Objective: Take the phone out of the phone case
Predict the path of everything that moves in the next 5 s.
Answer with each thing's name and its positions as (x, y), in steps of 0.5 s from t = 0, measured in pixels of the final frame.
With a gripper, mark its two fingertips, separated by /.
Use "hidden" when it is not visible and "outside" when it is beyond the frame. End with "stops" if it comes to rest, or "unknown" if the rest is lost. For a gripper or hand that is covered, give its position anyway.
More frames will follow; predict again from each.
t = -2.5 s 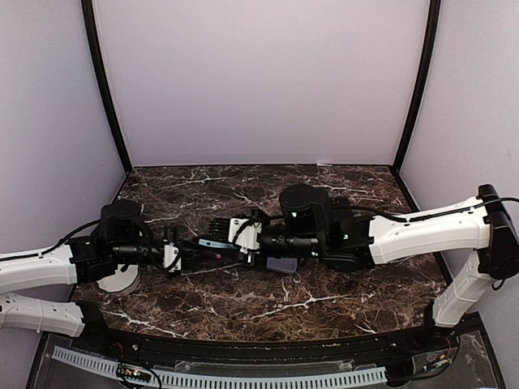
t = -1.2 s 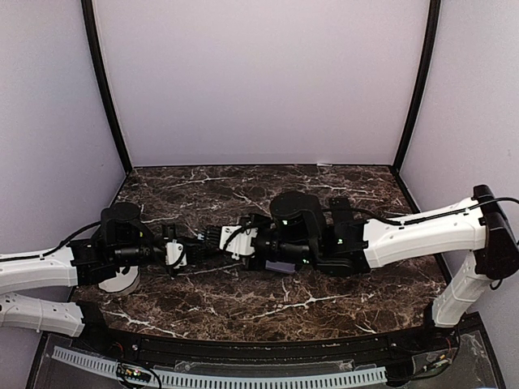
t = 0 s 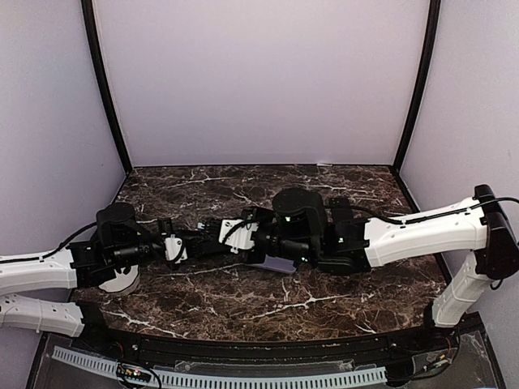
pink phone with dark screen: (217, 241) (215, 208) (215, 201) (215, 201) (215, 202) (216, 203) (223, 188) (239, 172) (254, 189) (261, 204) (267, 211)
light blue phone case: (222, 236) (279, 206) (307, 192) (304, 203) (302, 213) (306, 218) stops
robot's left gripper: (207, 230)/(208, 233) (197, 210)/(199, 213) (196, 206)/(197, 209) (196, 207)/(198, 210) (197, 207)/(198, 210) (197, 208)/(199, 211) (207, 202)/(208, 205) (231, 163)/(234, 164) (240, 194)/(242, 193) (247, 205)/(249, 204) (255, 212)/(257, 210)
robot's right gripper: (219, 230)/(220, 225) (280, 200)/(282, 196) (302, 175)/(304, 172) (308, 163)/(310, 163) (304, 195)/(306, 195) (308, 189)/(318, 189) (319, 171)/(334, 171) (328, 181)/(344, 183) (332, 180)/(349, 183) (331, 184)/(347, 187) (329, 187)/(345, 190)

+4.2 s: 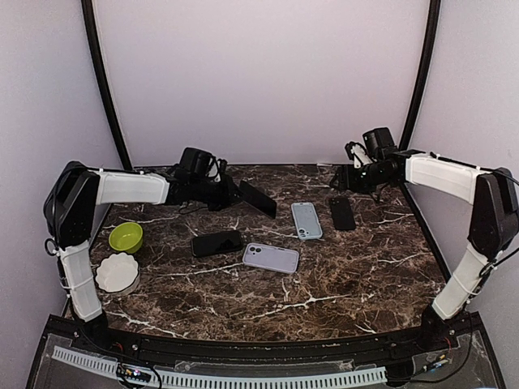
pink phone with dark screen: (258, 199) (262, 207) (270, 213) (274, 216) (274, 216) (274, 216) (274, 216) (274, 216) (274, 216) hidden hidden
robot's left gripper: (244, 198)/(245, 196) (249, 209)/(250, 208) (259, 218)/(263, 213) (255, 217)/(269, 207) (230, 209)/(252, 204) (179, 168)/(210, 173) (161, 190)/(187, 209) (157, 190)/(183, 208) stops
robot's right gripper: (332, 184)/(348, 186) (330, 185)/(347, 187) (329, 189)/(345, 191) (324, 186)/(341, 187) (299, 197)/(312, 191) (260, 234)/(261, 211) (240, 242)/(238, 219) (232, 250)/(235, 226) (227, 255)/(229, 230) (223, 255)/(222, 235) (221, 262)/(221, 237)

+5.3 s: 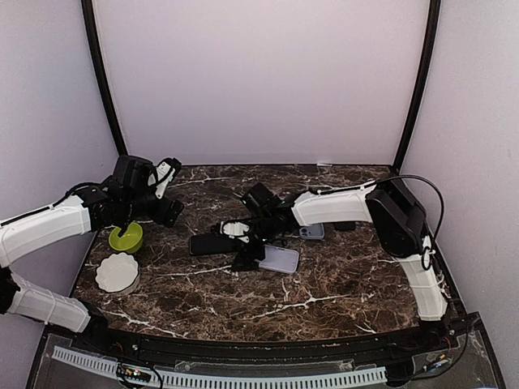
black phone in dark case: (215, 244) (215, 244) (212, 248) (211, 251) (210, 251) (211, 252) (216, 242) (228, 234) (236, 230) (234, 234) (233, 233)
robot's left gripper: (156, 189)/(182, 207) (156, 188)/(182, 206) (157, 189)/(182, 206) (156, 189)/(182, 206) (156, 188)/(182, 205) (155, 187)/(181, 204) (154, 187)/(180, 203) (166, 188)/(187, 199) (195, 202)/(202, 203) (207, 212)/(209, 211) (212, 216)/(212, 216)
robot's right gripper: (233, 269)/(235, 244) (218, 236)/(224, 212) (220, 257)/(223, 237) (220, 272)/(223, 244) (212, 268)/(223, 244) (212, 264)/(222, 245) (225, 265)/(234, 244) (236, 248)/(245, 223) (249, 249)/(255, 219) (242, 253)/(246, 220) (242, 249)/(247, 217)

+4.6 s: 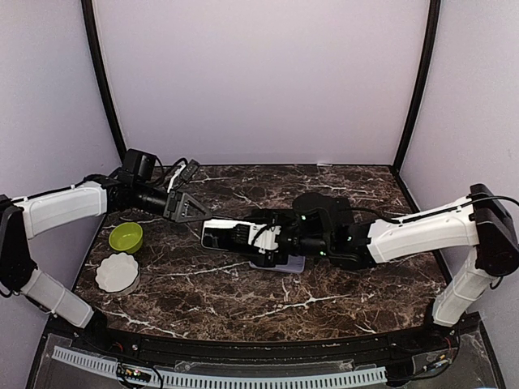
black phone in dark case: (233, 236) (233, 233) (233, 230) (231, 222) (229, 190) (228, 191) (228, 197) (228, 200) stops
robot's left gripper: (209, 216)/(211, 215) (212, 215)/(212, 215) (214, 218)/(214, 218) (211, 212)/(212, 212) (201, 176)/(201, 178) (195, 174)/(193, 176) (196, 182)/(194, 184) (197, 185)/(194, 187) (197, 187)/(195, 189) (198, 187)/(196, 189) (208, 191)/(206, 192)
robot's right gripper: (242, 253)/(246, 220) (242, 248)/(247, 216) (241, 248)/(246, 216) (249, 224)/(266, 185) (284, 218)/(294, 187) (276, 221)/(274, 196) (266, 229)/(263, 208) (258, 228)/(256, 217) (258, 228)/(256, 217) (256, 226)/(255, 220) (260, 236)/(259, 230)

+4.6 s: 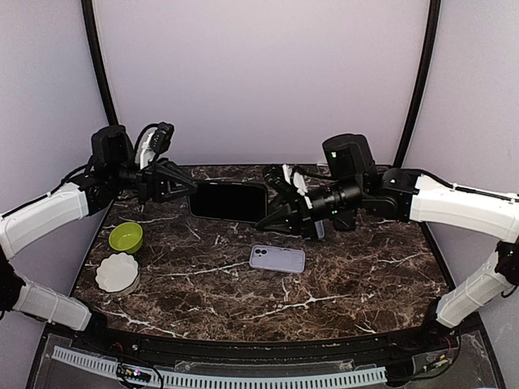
robot's left gripper: (200, 186)/(197, 188) (208, 191)/(206, 192) (208, 190)/(206, 190) (209, 188)/(207, 188) (210, 190)/(208, 190) (209, 190)/(207, 190) (205, 185)/(203, 186) (199, 188)/(196, 189) (197, 187)/(195, 188) (202, 189)/(200, 190) (200, 182)/(199, 183)
robot's right gripper: (256, 228)/(255, 222) (259, 237)/(258, 231) (256, 239)/(256, 232) (256, 237)/(255, 231) (255, 237)/(255, 230) (255, 236)/(254, 230) (254, 231)/(254, 224) (254, 231)/(253, 224) (256, 225)/(255, 219) (267, 242)/(265, 220) (278, 256)/(278, 228)

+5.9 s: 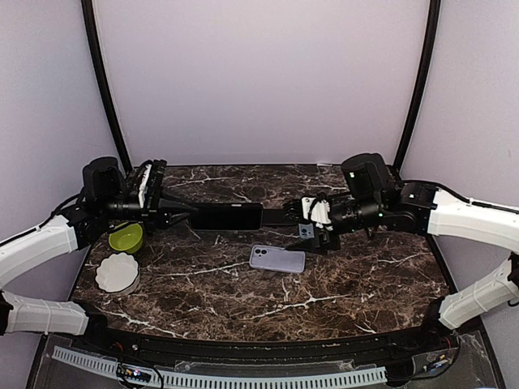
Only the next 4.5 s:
black phone in dark case: (226, 216) (226, 226) (225, 235) (225, 242) (225, 246) (225, 246) (225, 247) (225, 248) (224, 250) (224, 254)
robot's left gripper: (197, 207)/(197, 211) (197, 224)/(197, 230) (198, 227)/(197, 233) (195, 238)/(195, 244) (196, 240)/(195, 246) (196, 241)/(196, 246) (196, 241)/(196, 246) (195, 242)/(195, 248) (195, 243)/(194, 249) (195, 247)/(195, 253)
robot's right gripper: (288, 248)/(285, 217) (292, 237)/(290, 205) (286, 253)/(278, 220) (268, 263)/(260, 235) (264, 270)/(256, 243) (260, 265)/(254, 244) (259, 263)/(255, 252) (258, 263)/(255, 255) (258, 265)/(255, 258) (259, 270)/(256, 263)

